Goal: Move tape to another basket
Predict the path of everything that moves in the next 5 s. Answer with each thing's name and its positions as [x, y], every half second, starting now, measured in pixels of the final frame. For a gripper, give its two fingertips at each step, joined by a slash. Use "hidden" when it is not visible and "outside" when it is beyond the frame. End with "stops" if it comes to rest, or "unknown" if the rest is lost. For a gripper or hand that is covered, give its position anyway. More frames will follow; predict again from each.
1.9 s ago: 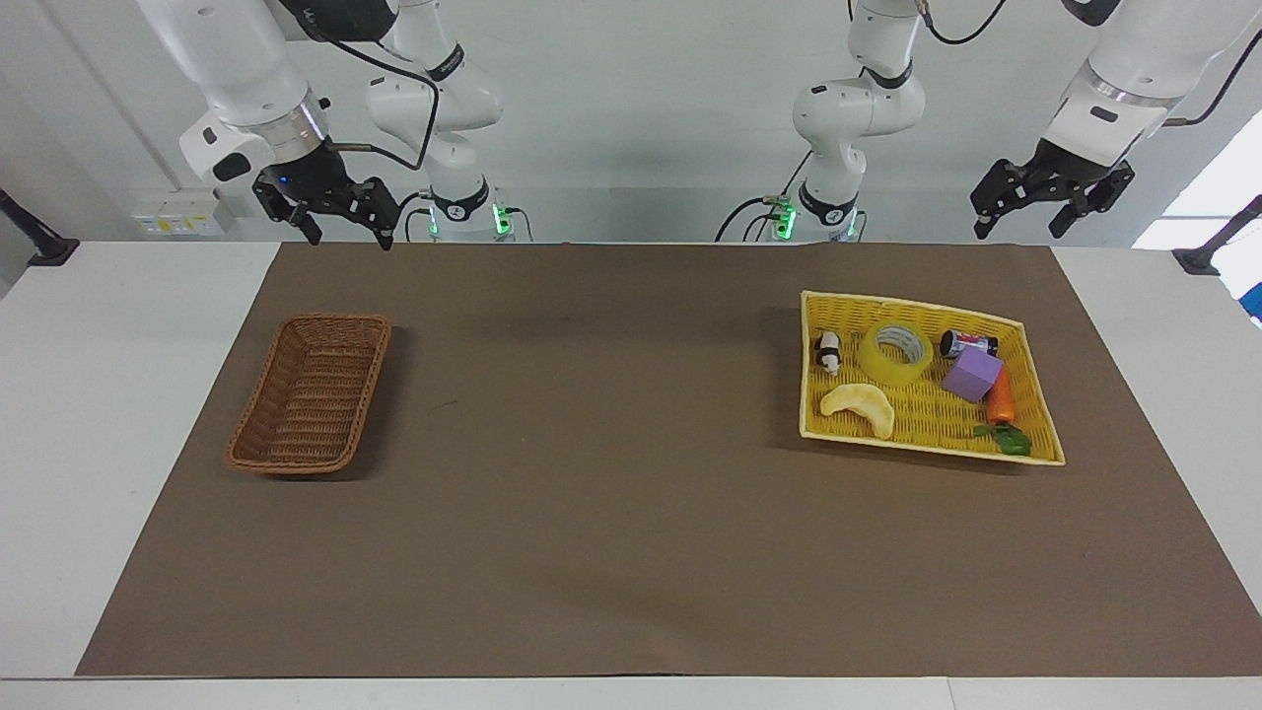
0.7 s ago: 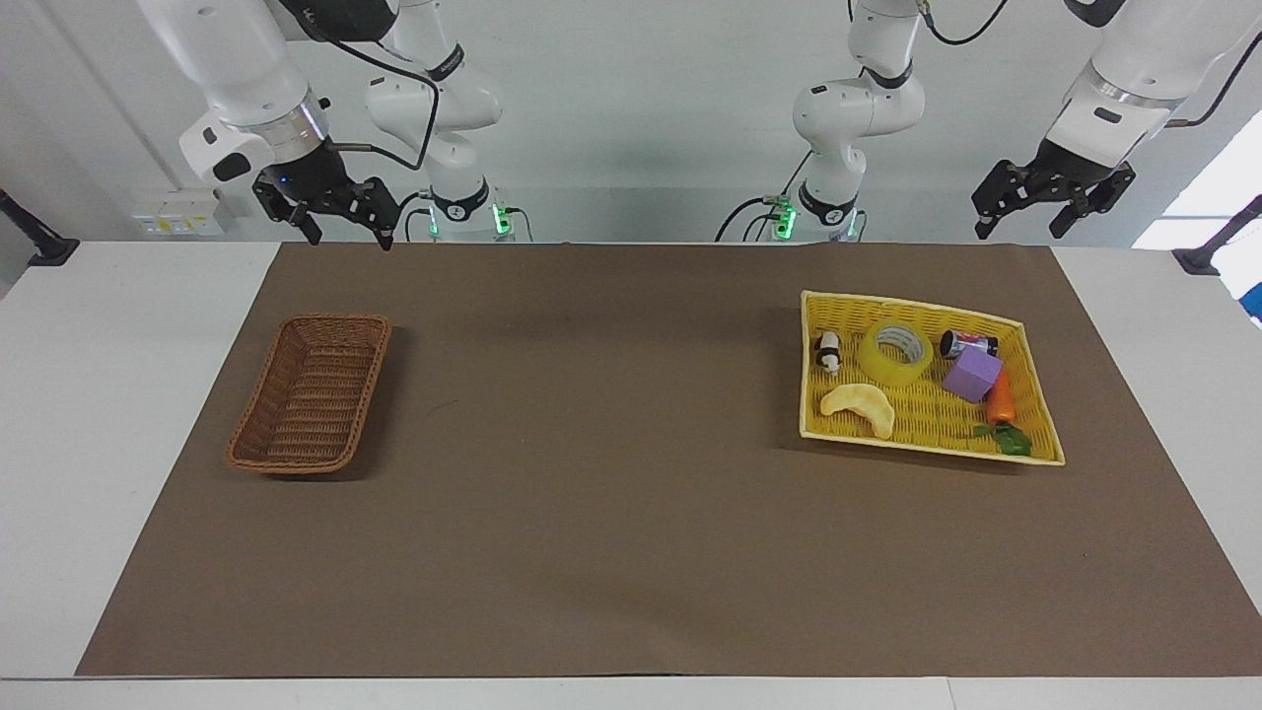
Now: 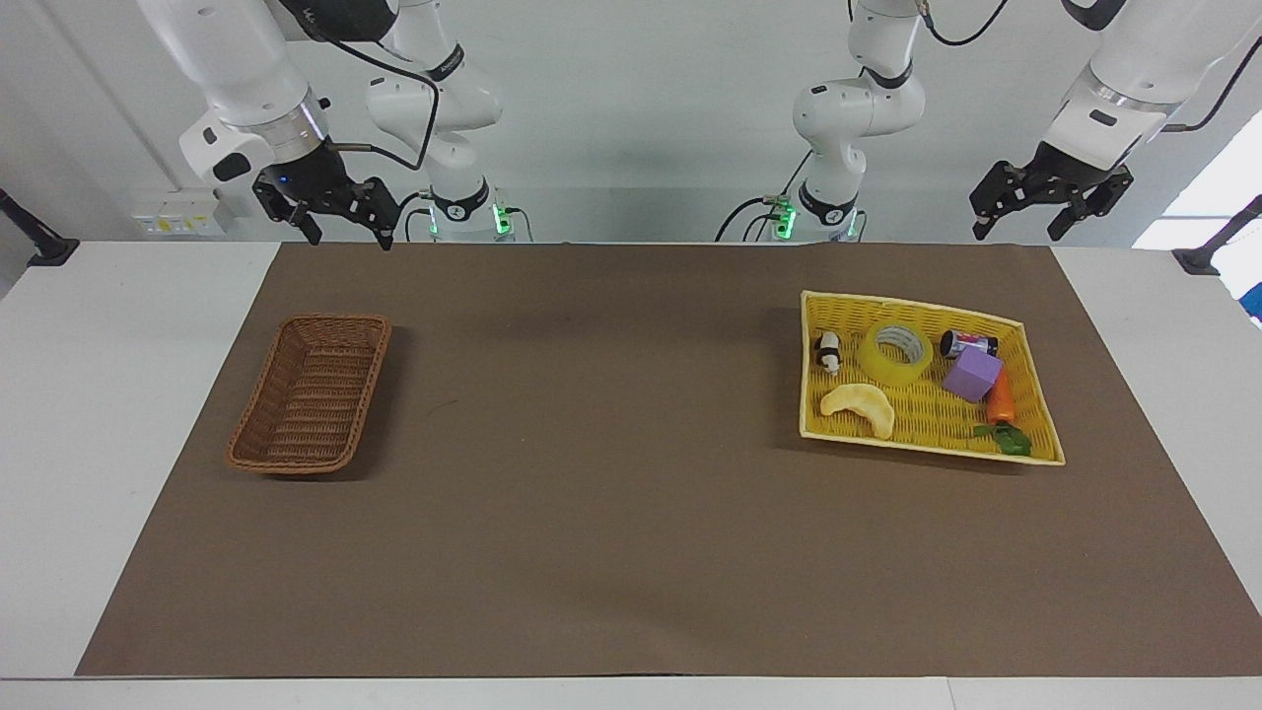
yellow tape roll: [895, 353] [895, 353] [895, 353] [895, 353] [895, 353] [895, 353] [891, 351] [913, 343] [951, 335] [971, 332] [984, 335]
robot's left gripper: [983, 235]/[1052, 235] [962, 257]/[1029, 266] [950, 294]/[1011, 313] [930, 320]/[982, 347] [905, 346]/[952, 374] [904, 353]/[939, 375] [905, 365]/[916, 372] [924, 361]/[935, 368] [975, 348]/[988, 354] [1013, 341]/[1028, 343] [1004, 340]/[1018, 340]

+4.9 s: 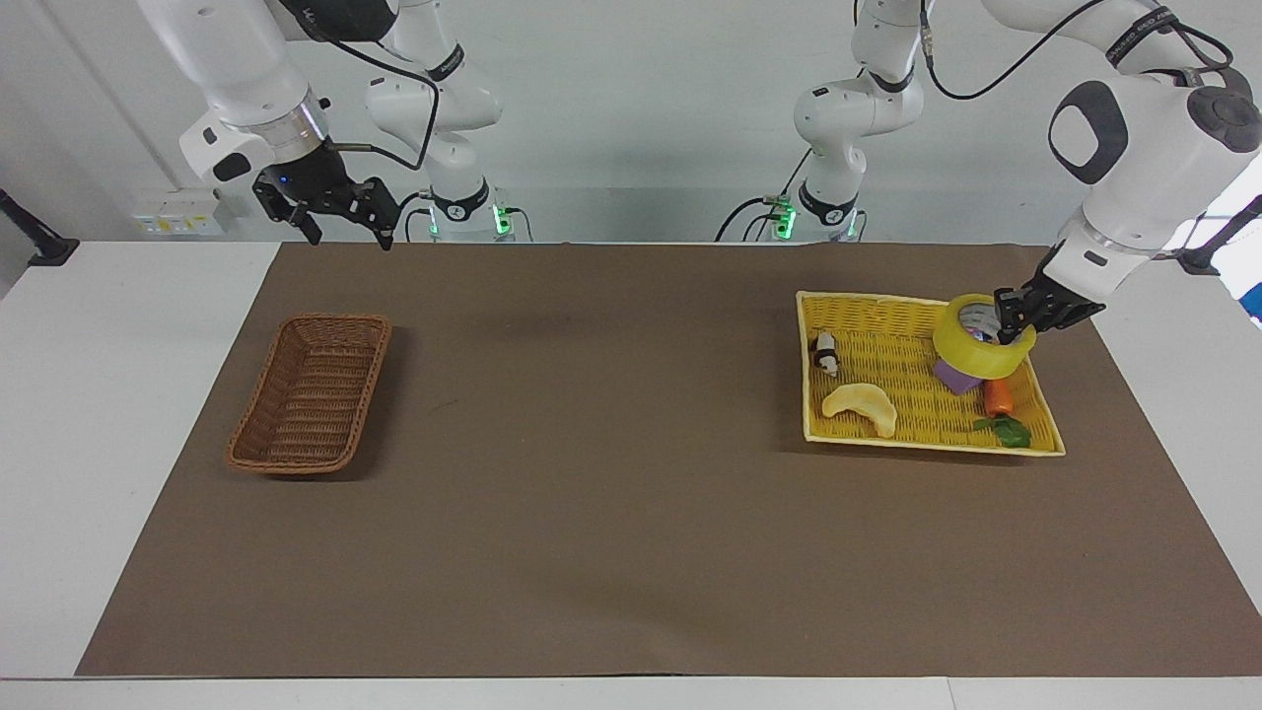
yellow tape roll: [984, 335] [984, 335] [958, 331] [874, 324] [771, 307] [726, 297] [682, 294] [627, 297] [604, 296] [595, 296] [576, 295]
robot's left gripper: [1005, 341]/[1019, 341] [1004, 338]/[1018, 338] [976, 337]/[989, 337] [881, 332]/[895, 331] [792, 310]/[806, 310] [728, 305]/[741, 306] [670, 302]/[681, 305] [625, 305]/[636, 307] [619, 304]/[630, 306] [608, 303]/[619, 305] [598, 297]/[617, 303]
robot's right gripper: [320, 239]/[386, 244] [320, 239]/[386, 244] [320, 239]/[386, 244] [320, 239]/[386, 244] [329, 270]/[395, 273] [411, 330]/[472, 329] [514, 309]/[563, 302] [552, 301]/[600, 283] [542, 303]/[587, 280] [554, 300]/[590, 282] [558, 300]/[578, 293]

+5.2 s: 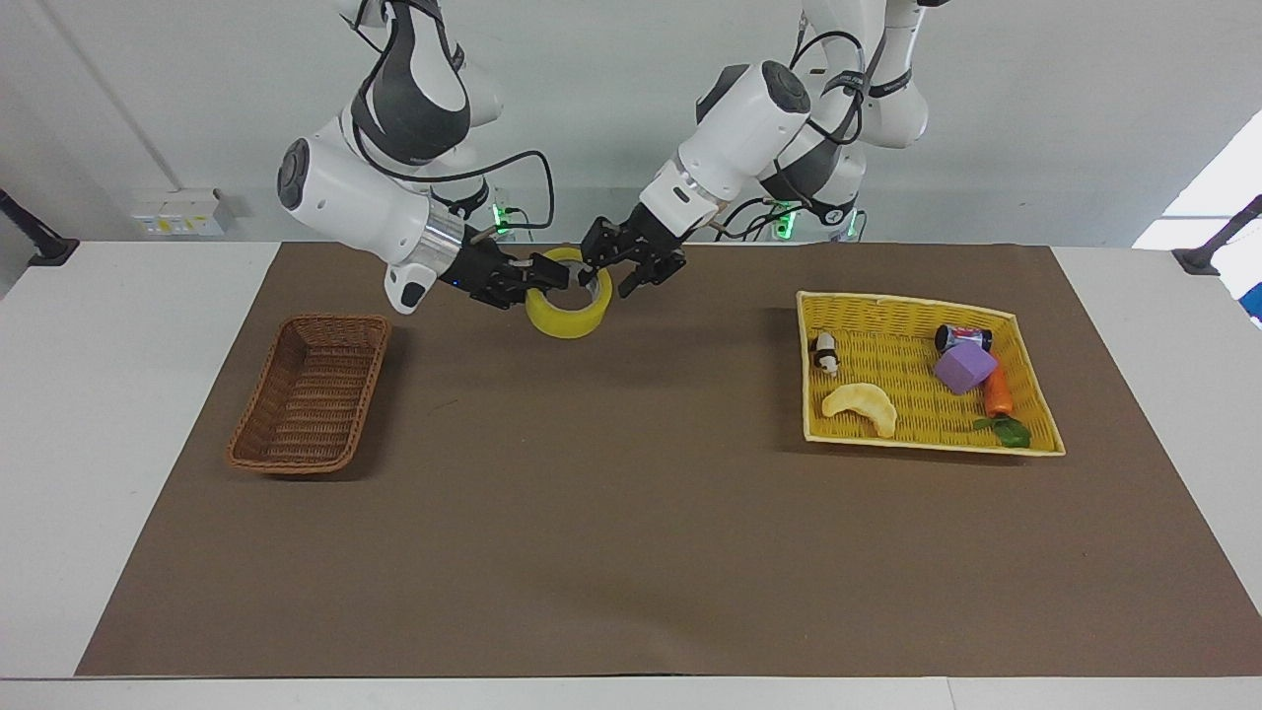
yellow tape roll: [568, 294] [515, 307] [323, 369] [310, 382] [310, 392] stops
robot's left gripper: [585, 282]/[618, 293] [629, 280]/[677, 290] [727, 324]/[774, 320] [874, 326]/[931, 326] [939, 288]/[1007, 289] [950, 278]/[1016, 282] [956, 276]/[1021, 279] [962, 276]/[1027, 279] [962, 276]/[1027, 278] [962, 276]/[1027, 278] [970, 260]/[1038, 263]
robot's right gripper: [548, 304]/[557, 301] [417, 347]/[418, 347] [302, 376]/[303, 376] [289, 384]/[303, 383] [263, 384]/[314, 383] [245, 373]/[310, 372] [312, 302]/[377, 305] [295, 233]/[365, 235] [286, 236]/[356, 239] [281, 240]/[351, 242] [267, 238]/[337, 243]

